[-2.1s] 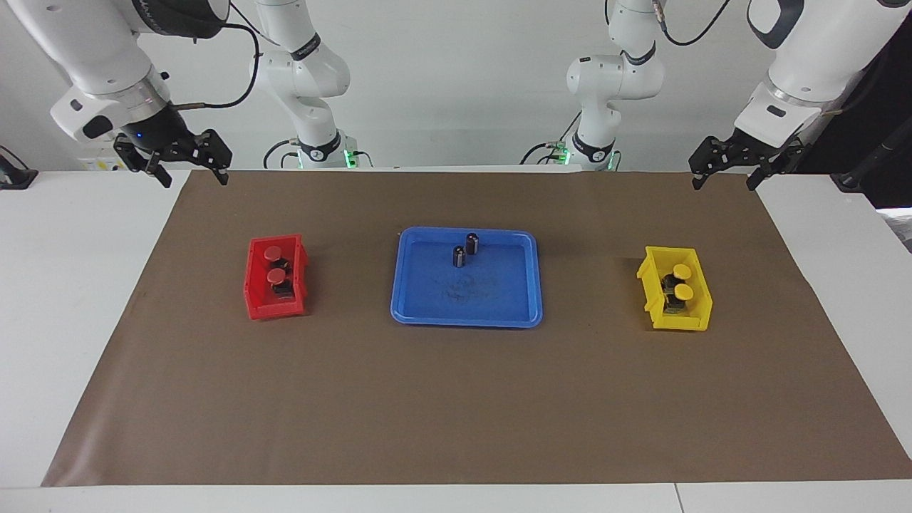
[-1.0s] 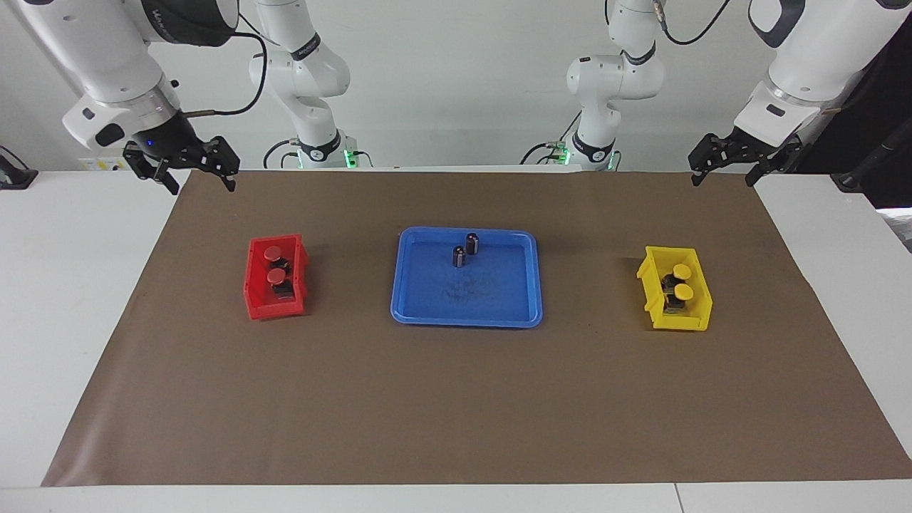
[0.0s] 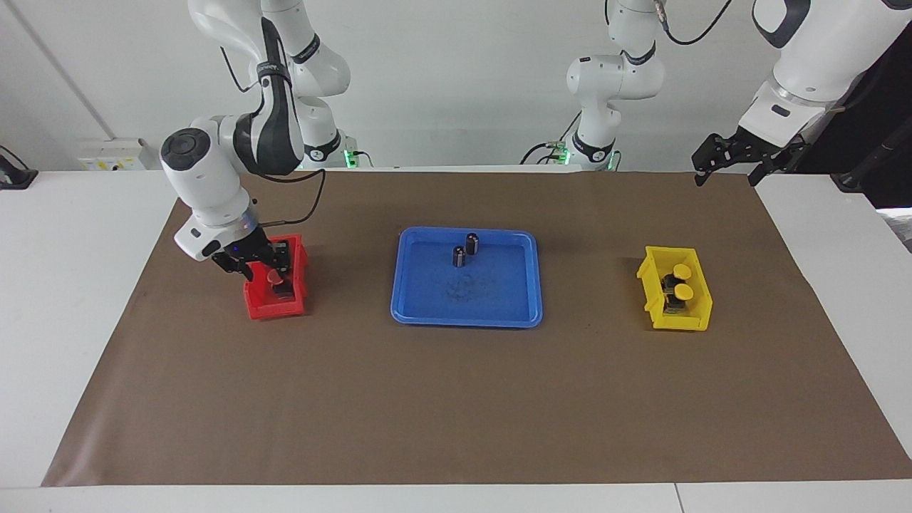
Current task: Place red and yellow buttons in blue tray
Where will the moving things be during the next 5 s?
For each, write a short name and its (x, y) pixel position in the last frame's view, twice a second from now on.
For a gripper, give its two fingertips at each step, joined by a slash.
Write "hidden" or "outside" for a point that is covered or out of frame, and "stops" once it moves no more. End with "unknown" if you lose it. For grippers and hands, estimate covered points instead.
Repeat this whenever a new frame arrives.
red push button: (279, 282) (279, 282) (279, 282) (279, 282) (279, 282) (274, 276) (301, 267) (415, 275) (453, 282) stops
robot's left gripper: (702, 182)/(752, 182) (703, 182)/(753, 181) (703, 182)/(753, 181) (703, 182)/(753, 181) (703, 182)/(753, 181) (702, 182)/(752, 181) (703, 182)/(753, 181) (708, 182)/(757, 181) (692, 214)/(736, 213) (670, 263)/(705, 262) (675, 275)/(705, 273)
robot's right gripper: (252, 278)/(281, 276) (260, 279)/(287, 276) (263, 277)/(288, 275) (263, 279)/(288, 276) (265, 280)/(287, 277) (264, 276)/(282, 274) (272, 258)/(293, 255) (427, 266)/(446, 266) (447, 283)/(464, 284) (440, 285)/(467, 287) (351, 273)/(383, 272)

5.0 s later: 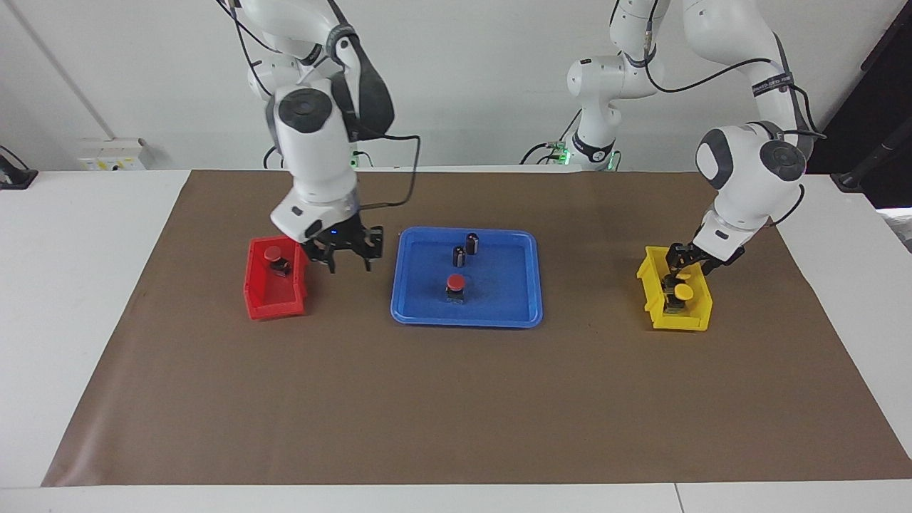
red push button: (278, 261) (278, 261) (278, 261) (278, 261) (278, 261) (273, 261) (277, 265) (301, 270) (329, 275) (349, 275) (398, 276)
yellow push button: (677, 278) (677, 278) (677, 278) (677, 278) (681, 266) (629, 245) (520, 245) (493, 264) (490, 284) stops
robot's left gripper: (675, 275)/(704, 273) (671, 275)/(700, 274) (668, 275)/(696, 273) (665, 277)/(688, 276) (668, 272)/(685, 271) (644, 236)/(663, 237) (504, 239)/(521, 240) (480, 272)/(496, 272) (481, 280)/(497, 280) (478, 280)/(510, 280) (567, 250)/(610, 247)
robot's right gripper: (336, 270)/(369, 269) (256, 250)/(286, 245) (250, 260)/(278, 256) (257, 258)/(284, 253) (261, 257)/(284, 252) (263, 258)/(280, 254) (254, 257)/(275, 253) (299, 263)/(319, 261) (316, 267)/(335, 265) (335, 266)/(354, 265) (386, 267)/(405, 267)

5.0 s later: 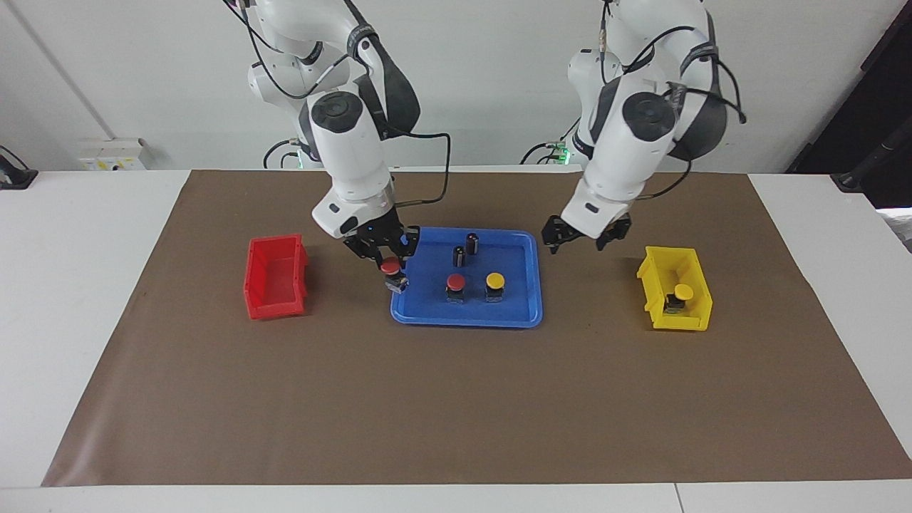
red push button: (395, 275) (414, 283) stops
yellow push button: (678, 298) (678, 298) (678, 298) (678, 298) (678, 298) (679, 297) (637, 275) (571, 273) (526, 280) (519, 284) (519, 284)
robot's left gripper: (556, 251)/(598, 248) (677, 230)/(722, 231) (685, 269)/(722, 268) (678, 288)/(708, 287) (670, 298)/(698, 296) (674, 298)/(692, 297) (663, 268)/(682, 268) (545, 265)/(563, 267) (516, 278)/(534, 279) (510, 282)/(527, 283) (512, 283)/(528, 284)
robot's right gripper: (382, 267)/(401, 266) (405, 278)/(422, 278) (409, 278)/(426, 279) (401, 278)/(432, 279) (326, 258)/(371, 265) (237, 202)/(288, 206) (158, 182)/(212, 183) (162, 183)/(215, 184) stops

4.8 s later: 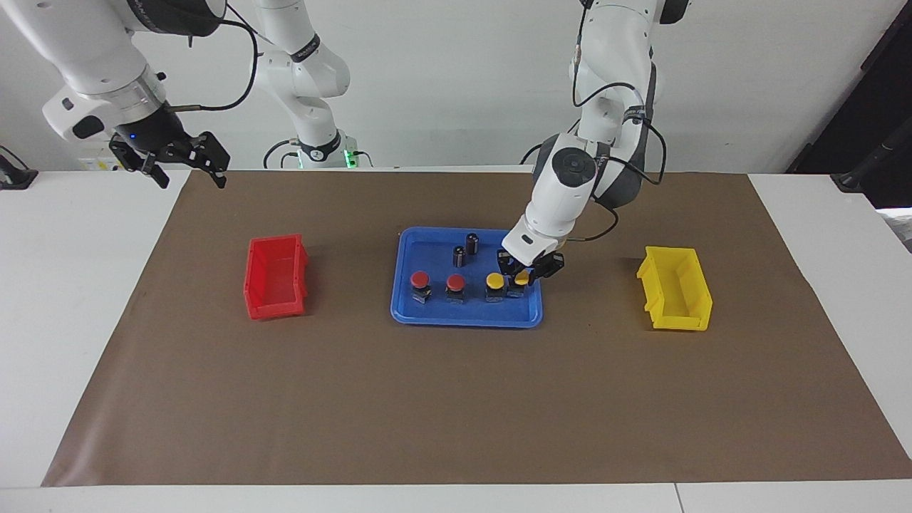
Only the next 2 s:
robot's left gripper: (511, 283)/(527, 284) (512, 284)/(529, 285) (510, 283)/(534, 284) (527, 250)/(557, 252) (631, 208)/(676, 212)

